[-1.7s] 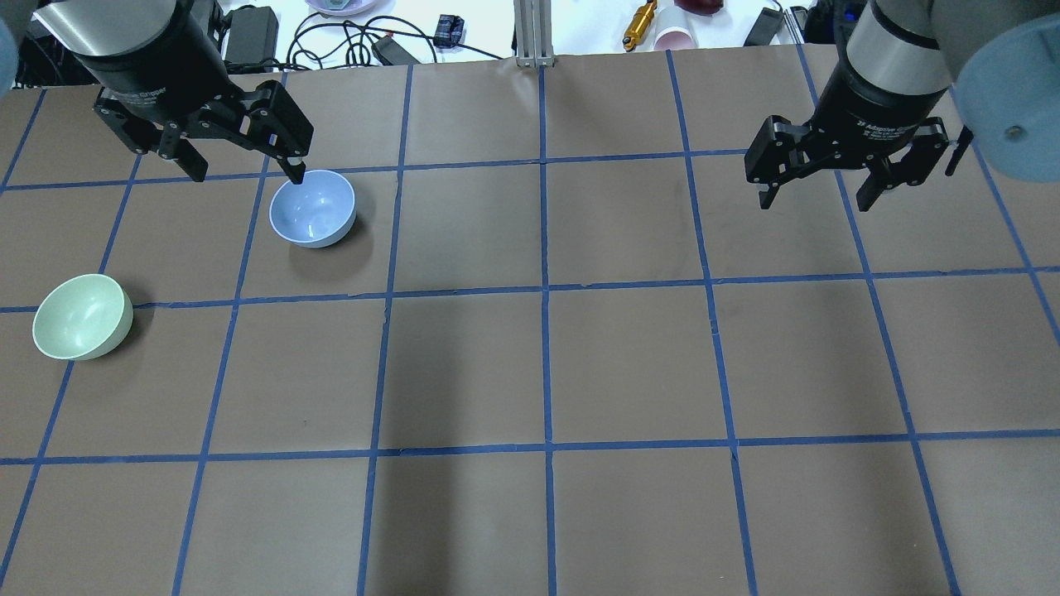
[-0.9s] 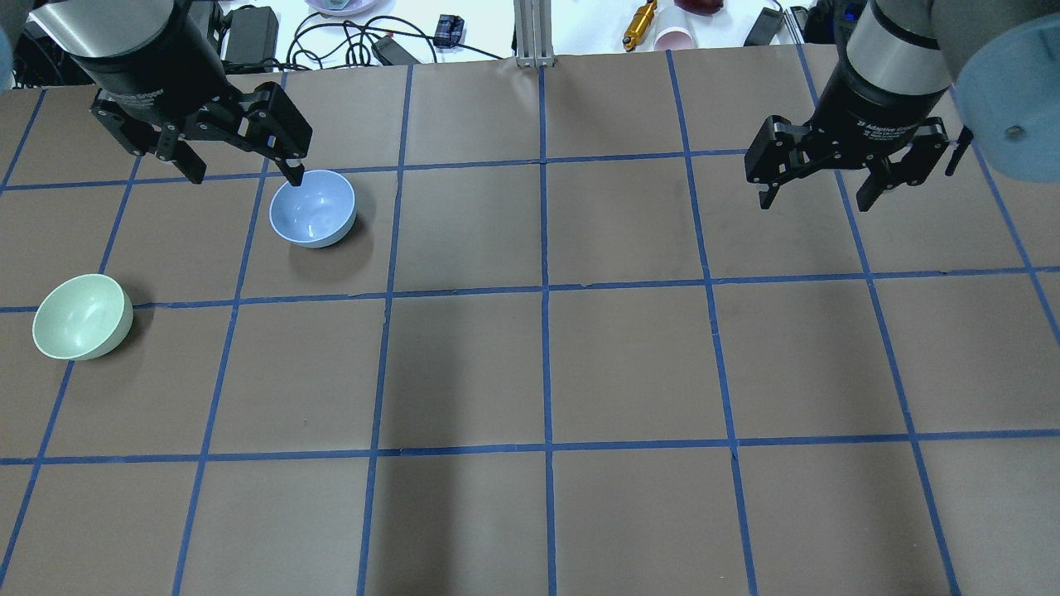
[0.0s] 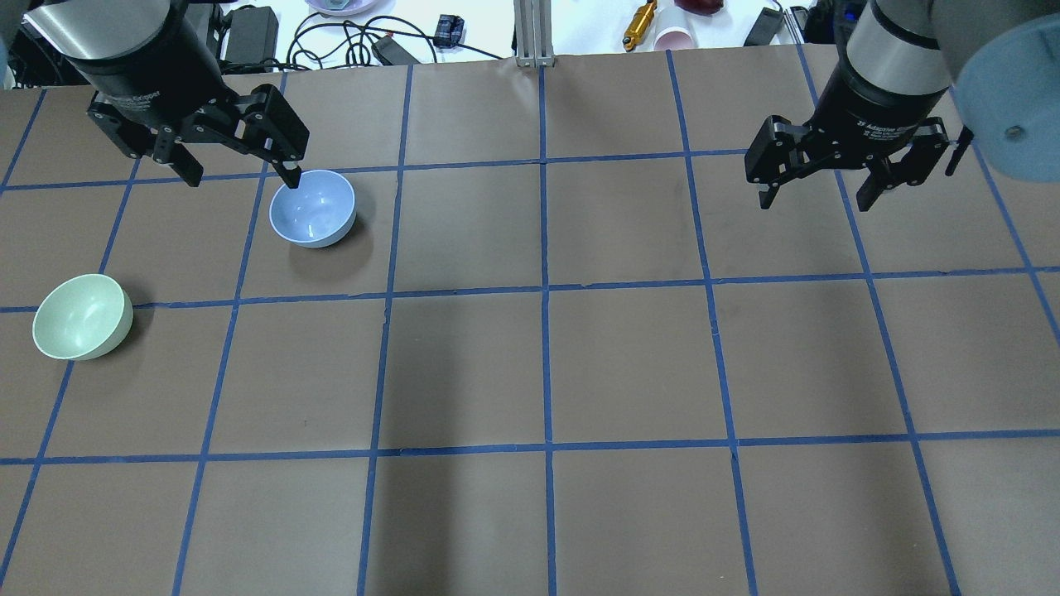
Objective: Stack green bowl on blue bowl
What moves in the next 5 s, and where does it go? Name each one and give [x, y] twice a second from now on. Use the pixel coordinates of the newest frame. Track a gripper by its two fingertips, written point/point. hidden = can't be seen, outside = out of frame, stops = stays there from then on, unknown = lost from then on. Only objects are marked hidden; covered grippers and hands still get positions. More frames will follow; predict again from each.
robot's left gripper: [203, 177]/[290, 177] [148, 188]/[231, 185] [83, 220]/[157, 212] [45, 243]/[111, 233] [6, 263]/[67, 252] outside/[48, 272] outside/[44, 293] [21, 308]/[68, 307] [40, 317]/[85, 319] [42, 325]/[87, 326] [50, 328]/[87, 329]

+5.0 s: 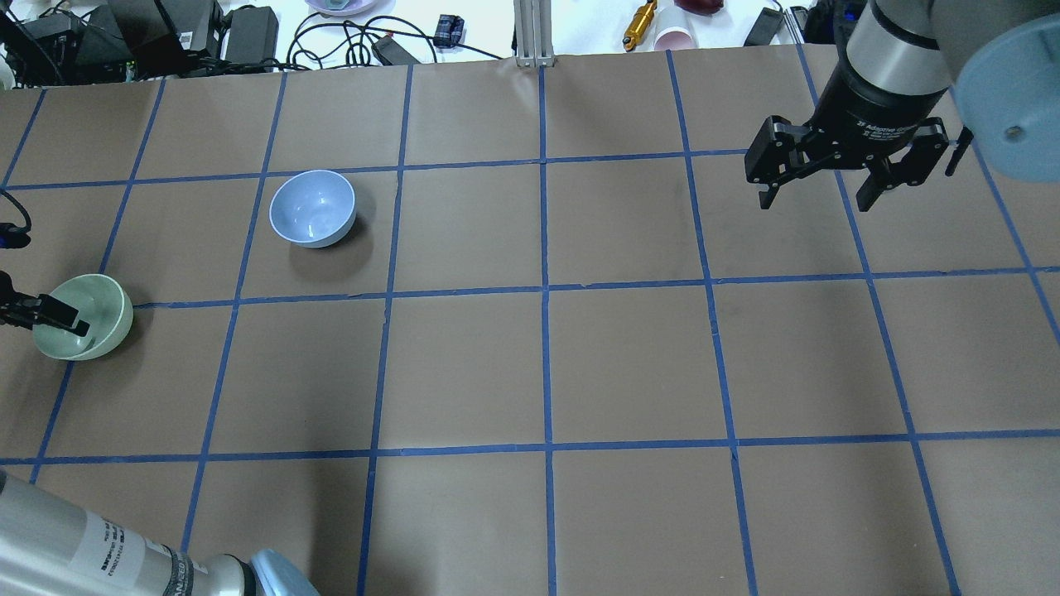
green bowl: [83, 318] [82, 318] [81, 318] [81, 320] [77, 319] [70, 298] [98, 242] [168, 204] [238, 166] [283, 151] [295, 167]
robot's left gripper: [50, 328]/[87, 329] [54, 329]/[87, 330] [67, 329]/[79, 329] [64, 327]/[71, 327] [58, 328]/[63, 328] [48, 304]/[52, 304] [81, 245]/[86, 245] [151, 204]/[156, 203] [227, 168]/[232, 167] [272, 179]/[277, 177] [274, 190]/[279, 189]

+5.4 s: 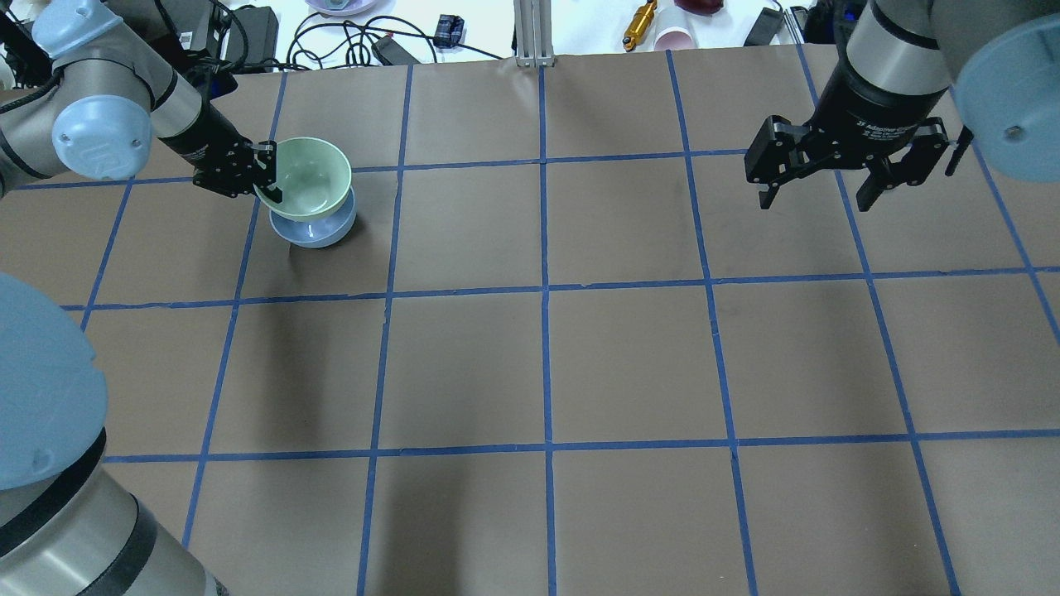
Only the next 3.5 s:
green bowl: [305, 180] [308, 188] [308, 202] stops
robot's left gripper: [271, 197]/[276, 195] [271, 201]/[277, 199] [242, 198]/[287, 182] [235, 180]/[289, 164] [263, 148]/[328, 139] [258, 145]/[334, 144] [241, 153]/[322, 152] [243, 164]/[324, 163]

